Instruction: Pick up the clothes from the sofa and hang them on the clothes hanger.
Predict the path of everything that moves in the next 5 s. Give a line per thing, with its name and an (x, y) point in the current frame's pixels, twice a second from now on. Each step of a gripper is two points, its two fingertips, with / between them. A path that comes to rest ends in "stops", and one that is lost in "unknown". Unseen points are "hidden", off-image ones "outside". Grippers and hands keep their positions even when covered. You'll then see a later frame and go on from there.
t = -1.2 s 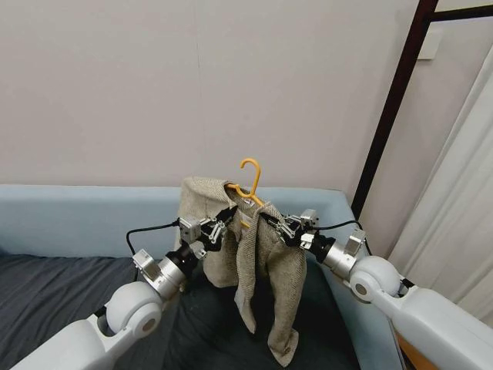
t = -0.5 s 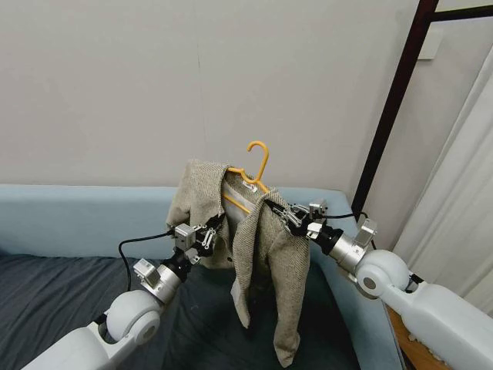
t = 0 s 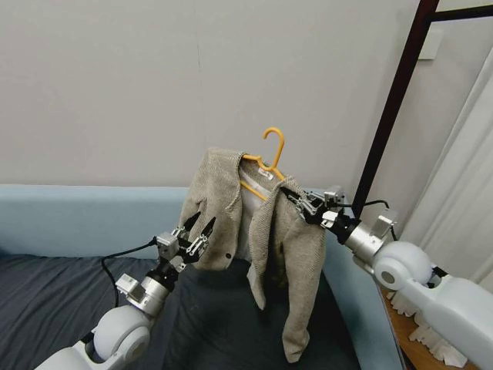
beige knit jacket: (260, 235) (327, 215) (394, 186) (432, 178) (426, 164) (409, 146) (415, 138) (409, 135) (404, 138) (402, 141) (401, 143)
yellow plastic hanger: (267, 170) (340, 129) (414, 89) (466, 81) (465, 72) (447, 59) (446, 47) (450, 41) (449, 41) (446, 45) (445, 49)
robot's left gripper: (198, 215)/(213, 220) (180, 226)/(209, 234) (177, 222)/(207, 230) (180, 219)/(209, 227) (181, 218)/(210, 226) (176, 215)/(206, 223) stops
robot's right gripper: (287, 185)/(285, 187) (350, 149)/(347, 150) (434, 104)/(429, 105) outside/(488, 92) (478, 109)/(473, 109) (445, 68)/(440, 69) (456, 50)/(451, 51) (452, 51)/(448, 51) (446, 52)/(442, 52) (442, 60)/(438, 60) (437, 49)/(422, 48)

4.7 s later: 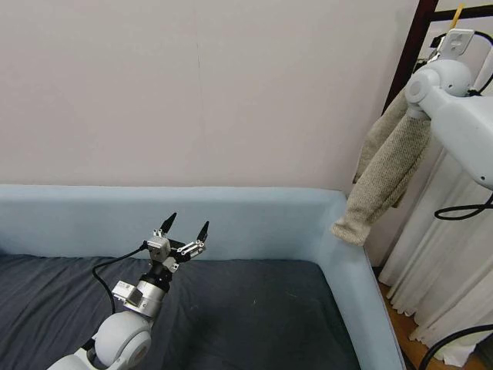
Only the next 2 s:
robot's left gripper: (176, 215)/(206, 223) (177, 218)/(207, 226) (168, 220)/(198, 223) (150, 260)/(181, 255) (144, 294)/(179, 288)
robot's right gripper: (439, 60)/(435, 60) (438, 46)/(411, 45) (402, 91)/(365, 95) (338, 223)/(311, 230) (395, 264)/(359, 266)

